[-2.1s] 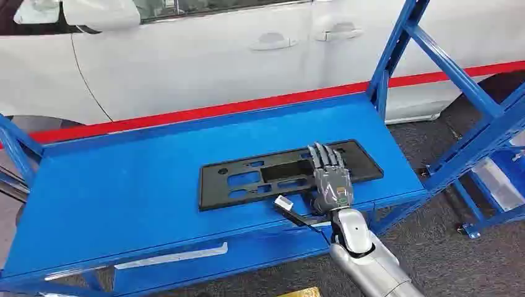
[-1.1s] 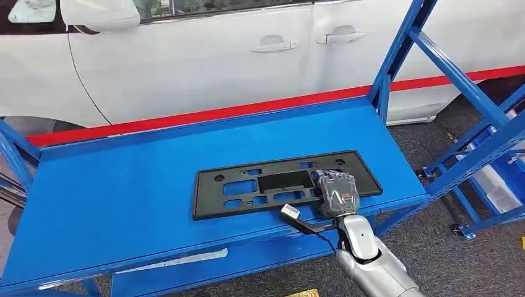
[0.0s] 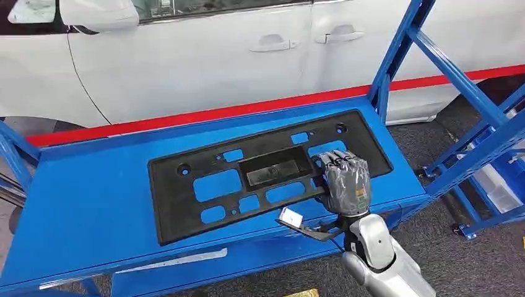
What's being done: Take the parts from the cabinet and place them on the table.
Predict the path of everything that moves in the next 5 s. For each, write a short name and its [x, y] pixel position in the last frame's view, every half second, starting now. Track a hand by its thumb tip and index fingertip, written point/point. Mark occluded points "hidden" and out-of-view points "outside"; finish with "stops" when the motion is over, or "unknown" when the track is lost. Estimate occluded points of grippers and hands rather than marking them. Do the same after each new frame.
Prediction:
black license plate holder: [267, 170] [273, 176] [276, 178] [277, 181] [282, 185] [283, 186] [284, 187] [285, 187] [287, 185] [289, 184] [292, 184]
right robot hand: [323, 184]/[322, 156] [327, 189]/[324, 161] [329, 190]/[325, 164] [329, 192]/[324, 168] [331, 197]/[326, 173] [332, 199]/[327, 175] [334, 200]/[329, 177] [335, 201]/[331, 177] [339, 199]/[335, 174] [343, 197]/[339, 171] [345, 196]/[340, 171]

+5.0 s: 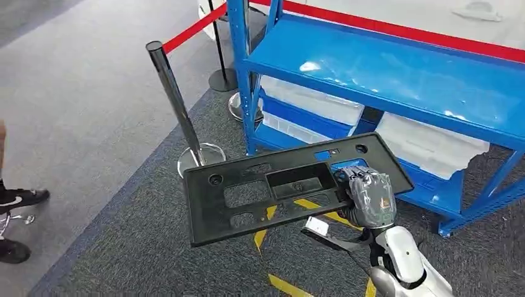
black license plate holder: [292, 184] [295, 186] [301, 177] [303, 173] [275, 164] [217, 152] [202, 156] [194, 160] [186, 164] [182, 169] [178, 175]
right robot hand: [345, 196]/[340, 171] [349, 197]/[344, 171] [357, 190]/[353, 165] [359, 186]/[356, 160] [333, 172]/[327, 147] [277, 147]/[267, 124] [266, 148]/[255, 124] [260, 151]/[249, 128] [254, 155]/[243, 133] [249, 159]/[238, 136] [245, 162]/[234, 140]

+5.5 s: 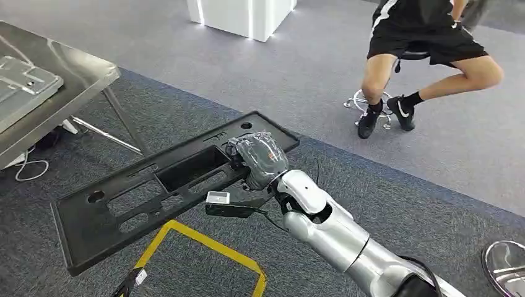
black license plate holder: [174, 180] [172, 180] [176, 180] [189, 172] [195, 165] [195, 161] [201, 149] [205, 147] [209, 148] stops
right robot hand: [241, 166]/[230, 143] [238, 164]/[227, 142] [239, 163]/[228, 142] [247, 158]/[236, 137] [252, 152]/[240, 131] [252, 148]/[240, 127] [257, 141]/[246, 119] [260, 140]/[249, 118] [262, 141]/[251, 120] stops

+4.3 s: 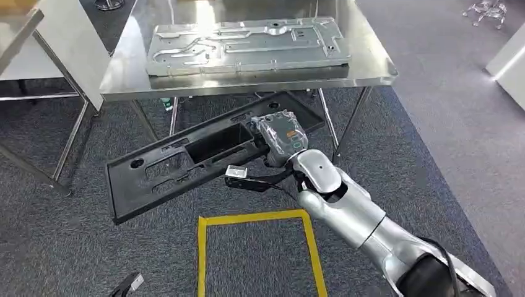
black license plate holder: [211, 148] [212, 149] [211, 148] [231, 126] [239, 122] [239, 122] [253, 114] [264, 114] [267, 116] [270, 120] [264, 129]
right robot hand: [263, 142]/[253, 121] [265, 142]/[254, 121] [263, 141]/[253, 120] [276, 125]/[267, 104] [281, 122]/[274, 103] [282, 122]/[274, 101] [295, 117]/[288, 98] [303, 119]/[298, 100] [304, 123]/[299, 104] [306, 125]/[301, 103] [297, 130]/[294, 98]
human hand: outside outside outside outside outside outside outside [247, 8]/[253, 12] [253, 10]/[260, 14] [250, 16]/[257, 22] [254, 17]/[261, 23]

